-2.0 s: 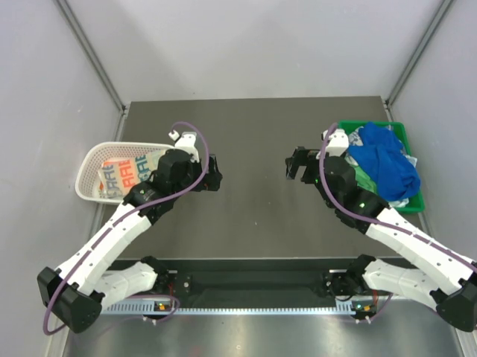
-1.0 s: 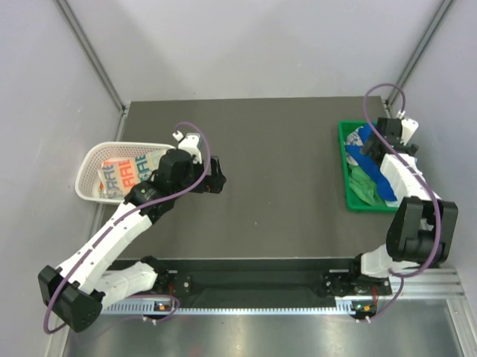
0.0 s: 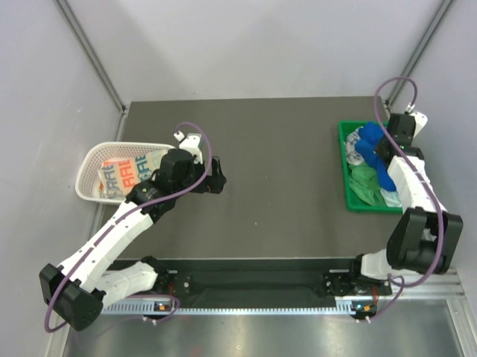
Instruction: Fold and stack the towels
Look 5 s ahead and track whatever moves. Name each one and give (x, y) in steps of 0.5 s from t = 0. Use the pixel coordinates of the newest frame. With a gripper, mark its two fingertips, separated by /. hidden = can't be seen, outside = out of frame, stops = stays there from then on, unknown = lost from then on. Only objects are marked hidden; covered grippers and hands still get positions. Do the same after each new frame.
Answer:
blue towel: (382, 153) (330, 155) (282, 202) (269, 212) (268, 212) (268, 212) (268, 212) (268, 210) (268, 207) (268, 204) (278, 198)
robot's left gripper: (200, 177)/(225, 180) (181, 175)/(208, 172) (169, 176)/(193, 167) (202, 187)/(223, 182) (216, 207)/(230, 205) (182, 214)/(201, 206) (179, 217)/(197, 208) (179, 216)/(197, 207) (190, 213)/(207, 206) (198, 213)/(215, 207) (202, 223)/(219, 216)
robot's right gripper: (384, 150)/(384, 150) (291, 146)/(291, 146) (223, 223)/(223, 223) (233, 217)/(240, 212) (261, 210)/(267, 208) (236, 254)/(241, 248) (225, 265)/(231, 256) (229, 251)/(229, 251) (247, 204)/(247, 204) (269, 196)/(269, 196) (290, 196)/(290, 196)

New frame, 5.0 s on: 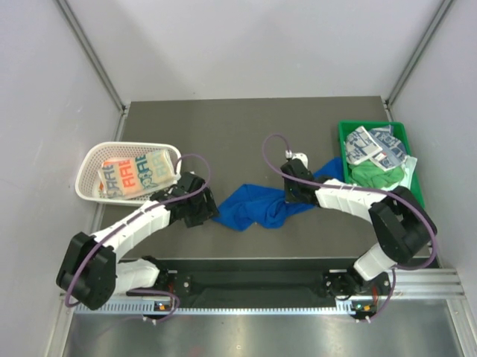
blue towel: (279, 197) (279, 197) (279, 197) (279, 197) (277, 197) (277, 197) (277, 197) (277, 197) (276, 197) (275, 195) (272, 180)
robot's left gripper: (203, 223)/(219, 216) (209, 221)/(221, 214) (213, 213)/(219, 209) (214, 211)/(214, 211) (204, 216)/(204, 216) (203, 216)/(203, 216) (202, 217)/(202, 217) (202, 217)/(202, 217) (203, 217)/(203, 217) (204, 211)/(204, 211) (203, 180)/(203, 180)
robot's right gripper: (290, 196)/(290, 196) (291, 198)/(291, 198) (291, 198)/(291, 198) (282, 185)/(290, 184) (249, 186)/(255, 183) (238, 205)/(245, 201) (249, 197)/(249, 197) (244, 199)/(251, 196) (244, 201)/(249, 199) (255, 189)/(256, 189) (264, 168)/(265, 168)

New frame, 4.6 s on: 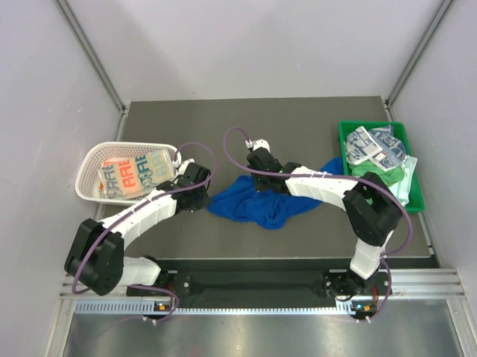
blue towel: (275, 195) (271, 174) (266, 153) (262, 132) (268, 132) (267, 140) (260, 148) (256, 140) (256, 140) (260, 156) (260, 167)
robot's left gripper: (205, 204)/(205, 204) (200, 177)/(200, 177) (200, 176)/(200, 176) (196, 104)/(196, 104) (185, 57)/(185, 57) (171, 64)/(171, 64) (167, 60)/(167, 60) (196, 24)/(196, 24) (212, 51)/(212, 51) (220, 100)/(220, 100) (229, 136)/(229, 136)
robot's right gripper: (258, 183)/(259, 183) (266, 165)/(267, 165) (273, 178)/(273, 178) (299, 82)/(299, 82) (349, 68)/(349, 68) (364, 74)/(364, 74) (364, 80)/(364, 80) (306, 39)/(306, 39) (292, 52)/(292, 52) (287, 99)/(287, 99) (292, 140)/(292, 140)

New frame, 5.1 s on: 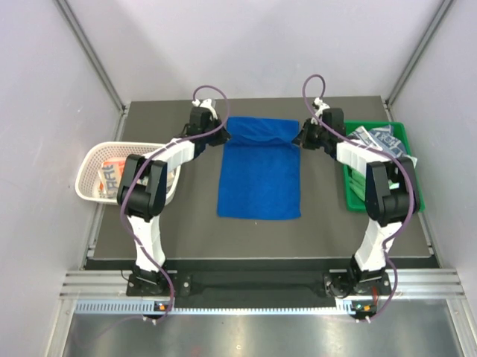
blue towel: (260, 168) (260, 171) (260, 173) (260, 175) (260, 177) (260, 178) stops
robot's left gripper: (230, 137)/(230, 137) (224, 151)/(224, 151) (222, 163)/(222, 163) (220, 174)/(220, 174) (220, 179)/(220, 179) (218, 181)/(218, 181) (217, 189)/(217, 189) (217, 200)/(217, 200) (217, 205)/(218, 205) (217, 205)/(221, 205) (219, 202)/(221, 202)
robot's right gripper: (293, 142)/(293, 142) (292, 156)/(292, 156) (289, 170)/(289, 170) (294, 179)/(294, 179) (295, 184)/(295, 184) (294, 188)/(294, 188) (293, 192)/(293, 192) (293, 201)/(293, 201) (292, 203)/(296, 202) (295, 204)/(300, 203) (296, 207)/(302, 207)

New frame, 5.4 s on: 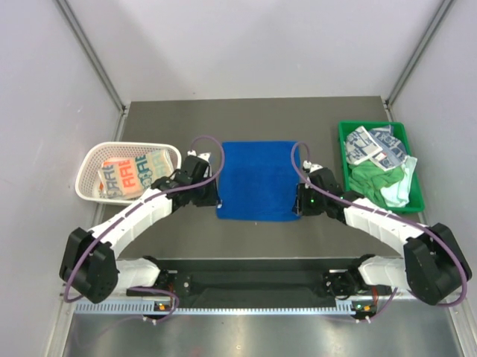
robot's left gripper: (216, 203)/(220, 202) (219, 204)/(222, 204) (218, 210)/(221, 210) (217, 210)/(220, 210) (218, 210)/(220, 210) (218, 210)/(220, 210) (218, 210)/(220, 210) (218, 210)/(220, 210) (217, 187)/(223, 187) (212, 154)/(218, 152) (219, 147)/(227, 145)
robot's right gripper: (293, 210)/(299, 210) (293, 211)/(299, 211) (297, 214)/(299, 214) (299, 212)/(300, 212) (293, 214)/(298, 213) (298, 214)/(299, 214) (301, 212)/(301, 212) (301, 217)/(301, 217) (295, 204)/(304, 204) (296, 146)/(303, 147) (291, 149)/(297, 149)

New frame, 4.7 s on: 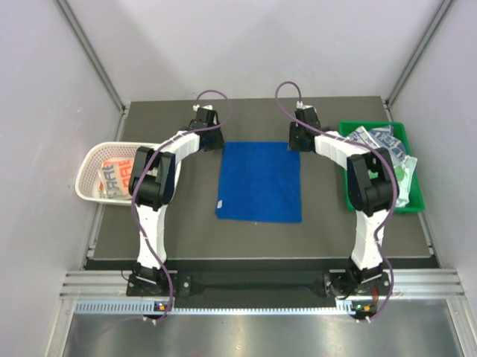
blue towel: (259, 182) (259, 182) (259, 182) (259, 182) (259, 181) (259, 181) (260, 179) (260, 176) (261, 171) (261, 174) (261, 182)
robot's left gripper: (216, 148)/(223, 146) (216, 146)/(224, 144) (214, 144)/(224, 141) (222, 145)/(231, 144) (218, 145)/(225, 144) (223, 144)/(224, 144) (222, 144)/(222, 144) (222, 138)/(222, 138) (224, 126)/(224, 126) (221, 131)/(221, 131) (220, 151)/(220, 151)
robot's right gripper: (290, 147)/(297, 148) (292, 148)/(299, 149) (295, 146)/(302, 146) (294, 145)/(301, 146) (293, 145)/(300, 145) (293, 144)/(294, 144) (293, 143)/(293, 143) (294, 133)/(294, 133) (297, 128)/(297, 128) (303, 140)/(303, 140) (305, 153)/(305, 153)

